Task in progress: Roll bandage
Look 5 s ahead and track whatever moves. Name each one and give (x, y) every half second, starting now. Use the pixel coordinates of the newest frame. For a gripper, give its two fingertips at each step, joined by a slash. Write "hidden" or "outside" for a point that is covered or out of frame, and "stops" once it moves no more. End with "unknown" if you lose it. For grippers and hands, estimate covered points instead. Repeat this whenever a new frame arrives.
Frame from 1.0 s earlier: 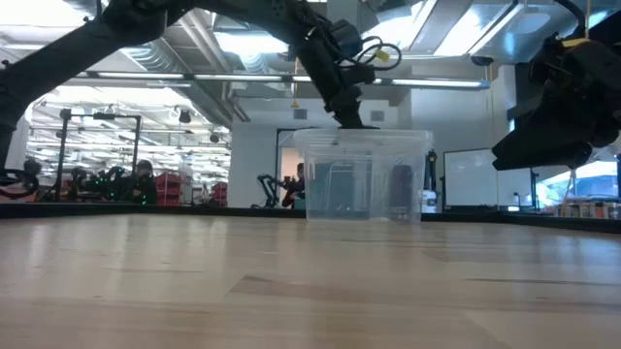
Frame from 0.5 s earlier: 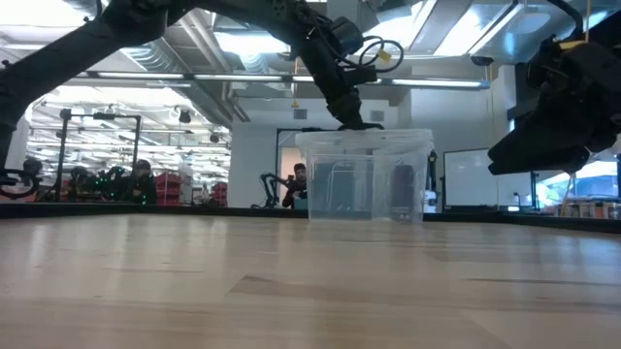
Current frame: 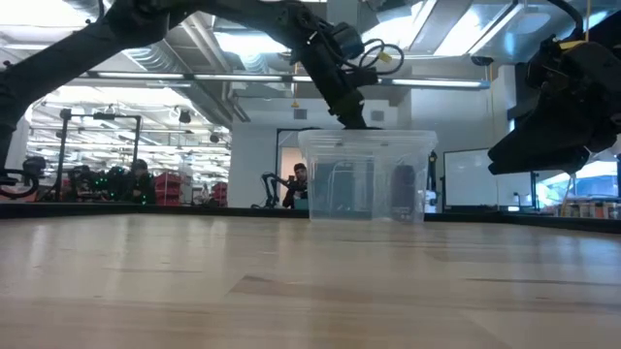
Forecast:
robot's left gripper: (364, 136)/(364, 136) (363, 142)/(364, 143) (362, 110)/(365, 115) (346, 84)/(347, 81) (314, 54)/(314, 54) (255, 58)/(255, 58) (207, 77)/(207, 77) (187, 84)/(187, 84) (178, 124)/(178, 123) (169, 146)/(169, 146) (169, 146)/(169, 146)
robot's right gripper: (489, 155)/(491, 169) (491, 156)/(491, 169) (492, 154)/(491, 167) (480, 74)/(473, 89) (487, 85)/(486, 86) (502, 62)/(502, 62) (497, 76)/(496, 76) (485, 92)/(484, 92) stops

